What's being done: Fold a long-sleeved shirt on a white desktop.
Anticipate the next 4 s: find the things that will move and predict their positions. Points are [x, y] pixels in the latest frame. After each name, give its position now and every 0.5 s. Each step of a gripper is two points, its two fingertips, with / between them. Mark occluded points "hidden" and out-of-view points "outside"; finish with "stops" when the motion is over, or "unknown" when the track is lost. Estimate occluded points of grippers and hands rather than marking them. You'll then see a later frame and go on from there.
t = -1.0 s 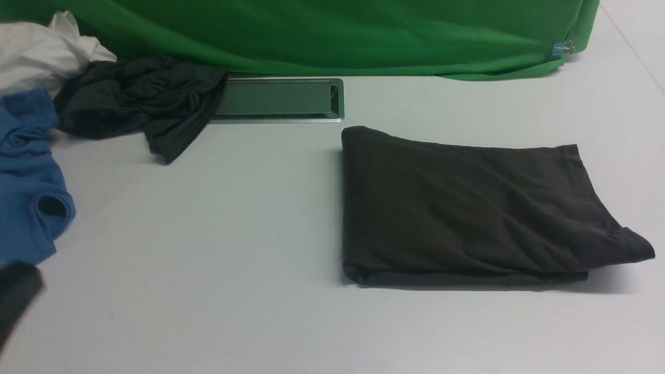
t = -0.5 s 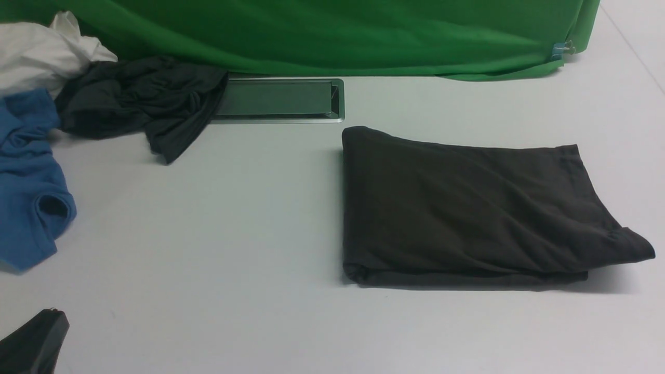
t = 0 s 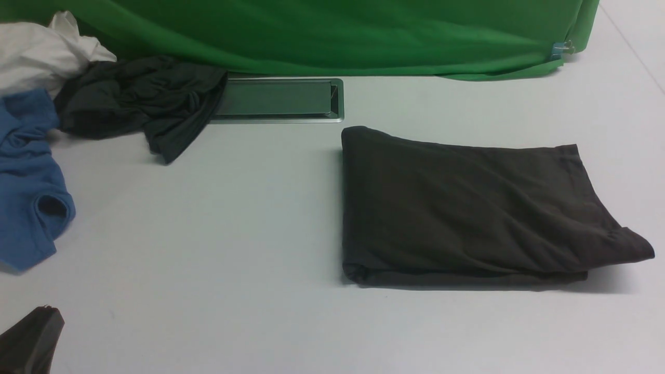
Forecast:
robot's left gripper: [47, 319]/[50, 319] [33, 317]/[37, 317] stops

